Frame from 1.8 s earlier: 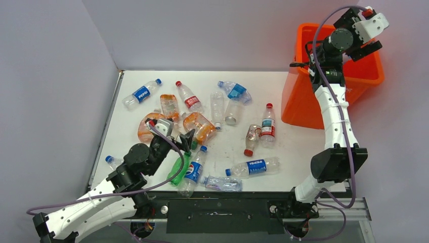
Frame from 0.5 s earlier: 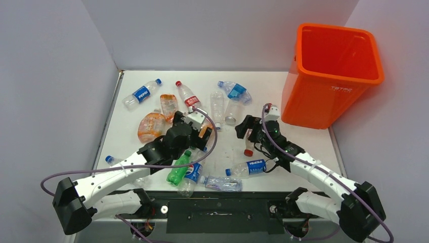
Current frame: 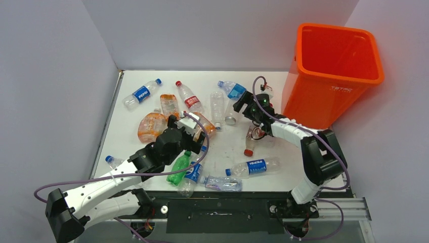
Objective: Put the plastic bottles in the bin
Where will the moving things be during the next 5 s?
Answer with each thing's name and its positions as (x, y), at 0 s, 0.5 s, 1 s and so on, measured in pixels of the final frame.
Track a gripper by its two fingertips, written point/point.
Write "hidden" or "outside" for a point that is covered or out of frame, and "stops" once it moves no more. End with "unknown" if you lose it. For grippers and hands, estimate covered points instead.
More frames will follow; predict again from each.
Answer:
clear jar with silver lid: (233, 111) (233, 111) (236, 116) (235, 117) (231, 115) (228, 116) (226, 118) (228, 119) (222, 120) (215, 137) (213, 168)
small bottle with wide red cap: (252, 140) (252, 140) (252, 144) (251, 150) stops
clear bottle with blue label and blue cap: (254, 168) (254, 168) (254, 169) (255, 175) stops
robot's left gripper: (183, 125)/(203, 136) (184, 125)/(203, 137) (185, 125)/(204, 137) (193, 127)/(210, 142) (212, 127)/(225, 143) (213, 127)/(228, 140) (212, 125)/(223, 133) (213, 125)/(222, 131) (209, 128)/(218, 136) (197, 127)/(204, 139) (197, 159)/(195, 173)
robot's right gripper: (234, 106)/(248, 112) (228, 106)/(243, 112) (229, 108)/(239, 113) (228, 111)/(234, 115) (224, 113)/(227, 115) (224, 112)/(227, 113) (222, 113)/(225, 115) (223, 112)/(226, 114) (225, 116)/(232, 117) (234, 112)/(250, 102) (228, 153)/(233, 132)

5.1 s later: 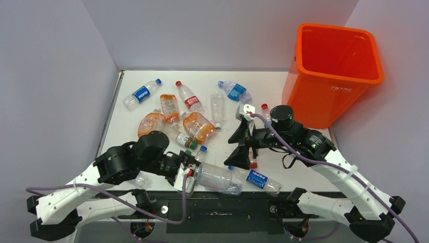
clear jar with silver lid: (212, 177) (213, 173) (213, 172) (212, 170) (211, 173) (210, 175) (209, 172) (213, 162) (219, 149) (223, 137) (224, 130)
robot's left gripper: (200, 165)/(195, 179) (201, 162)/(196, 175) (200, 162)/(195, 175) (202, 161)/(197, 174) (198, 163)/(194, 176) (203, 168)/(197, 182) (207, 165)/(201, 179) (211, 160)/(206, 174) (212, 148)/(204, 176) (202, 127)/(213, 155) (225, 133)/(229, 152)
robot's right gripper: (224, 163)/(227, 142) (213, 183)/(214, 161) (210, 178)/(213, 156) (206, 176)/(209, 155) (217, 174)/(219, 148) (220, 179)/(219, 153) (217, 181)/(215, 156) (211, 180)/(210, 155) (208, 176)/(208, 157) (218, 139)/(224, 121) (213, 133)/(217, 118)

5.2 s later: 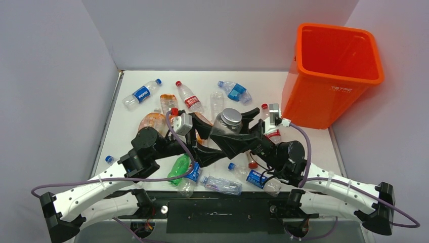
clear jar with silver lid: (225, 129) (222, 126) (226, 115) (230, 104) hidden hidden hidden hidden hidden hidden hidden
red-capped water bottle with red and teal label: (271, 126) (271, 126) (271, 126) (271, 126) (271, 126) (271, 126) (271, 126) (271, 126) (271, 126) (271, 126) (263, 113)
robot's left gripper: (225, 134)/(229, 151) (216, 131)/(222, 149) (215, 132)/(221, 150) (194, 118)/(209, 141) (172, 120)/(193, 135) (171, 121)/(192, 133) (172, 121)/(193, 133) (174, 121)/(195, 133) (180, 124)/(200, 137) (183, 125)/(201, 139) (184, 125)/(202, 140)
robot's right gripper: (211, 134)/(217, 115) (215, 121)/(229, 103) (216, 118)/(224, 109) (228, 91)/(242, 84) (339, 18)/(354, 30) (370, 33)/(383, 52) (304, 15)/(324, 32) (251, 101)/(270, 106) (269, 123)/(287, 131) (264, 132)/(282, 138) (262, 130)/(270, 134)

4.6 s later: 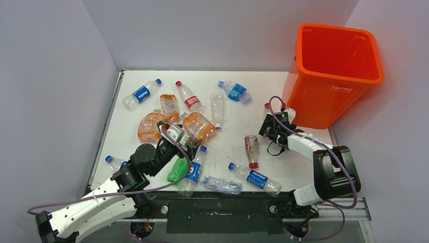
red-capped water bottle with red and teal label: (271, 126) (260, 109) (224, 119) (215, 127) (207, 134) (202, 140) (202, 141) (241, 105) (310, 43) hidden hidden
robot's left gripper: (183, 125)/(202, 139) (184, 126)/(202, 139) (204, 120)/(217, 133) (214, 122)/(223, 132) (213, 128)/(217, 134) (209, 137)/(213, 145) (208, 139)/(212, 147) (193, 129)/(206, 148) (182, 123)/(199, 138) (180, 125)/(199, 138) (178, 124)/(197, 137)
robot's right gripper: (262, 132)/(279, 138) (256, 125)/(265, 127) (226, 138)/(230, 133) (213, 147)/(216, 140) (208, 146)/(218, 132) (202, 127)/(216, 109) (201, 129)/(205, 124) (226, 89)/(234, 84) (350, 15)/(360, 23) (343, 16)/(363, 36) (290, 27)/(311, 38)

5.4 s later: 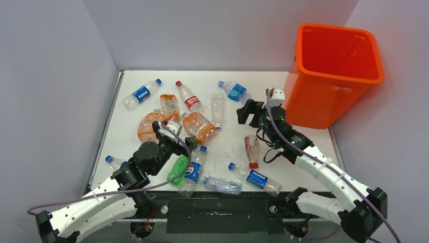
small bottle with wide red cap: (251, 151) (251, 151) (251, 151) (246, 143) (235, 129) (226, 127) (225, 129) (220, 134) (209, 146) (206, 154) (208, 149)
robot's left gripper: (174, 125)/(195, 136) (181, 128)/(200, 141) (186, 131)/(204, 145) (187, 131)/(204, 146) (200, 128)/(215, 143) (214, 135)/(224, 150) (221, 138)/(226, 145) (219, 140)/(223, 148) (197, 144)/(198, 153) (198, 138)/(194, 143) (202, 138)/(198, 143)
robot's right gripper: (238, 110)/(257, 111) (246, 136)/(264, 139) (241, 141)/(260, 143) (242, 138)/(253, 139) (231, 114)/(237, 113) (229, 114)/(229, 112) (225, 118)/(226, 115) (225, 119)/(232, 112) (223, 126)/(236, 112) (212, 162)/(221, 150) (203, 161)/(212, 150)

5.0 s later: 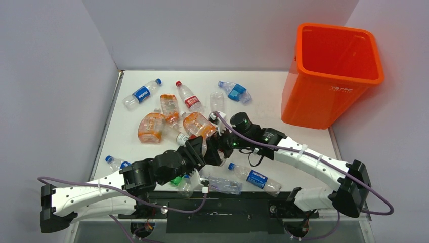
small bottle with wide red cap: (208, 150) (223, 130) (263, 85) (311, 51) (353, 42) hidden hidden hidden hidden hidden hidden
robot's left gripper: (202, 138)/(198, 143) (198, 128)/(196, 143) (183, 125)/(198, 146) (183, 124)/(202, 142) (175, 122)/(196, 137) (176, 122)/(196, 138) (175, 122)/(195, 137) (189, 123)/(207, 138) (179, 124)/(200, 131) (175, 123)/(196, 131) (178, 124)/(199, 133)
robot's right gripper: (203, 161)/(212, 150) (207, 153)/(213, 145) (261, 92)/(275, 89) (311, 50)/(325, 57) (343, 40)/(352, 50) (333, 32)/(349, 50) (247, 53)/(269, 59) (219, 121)/(236, 122) (216, 116)/(231, 120) (208, 115)/(224, 118) (212, 116)/(220, 118)

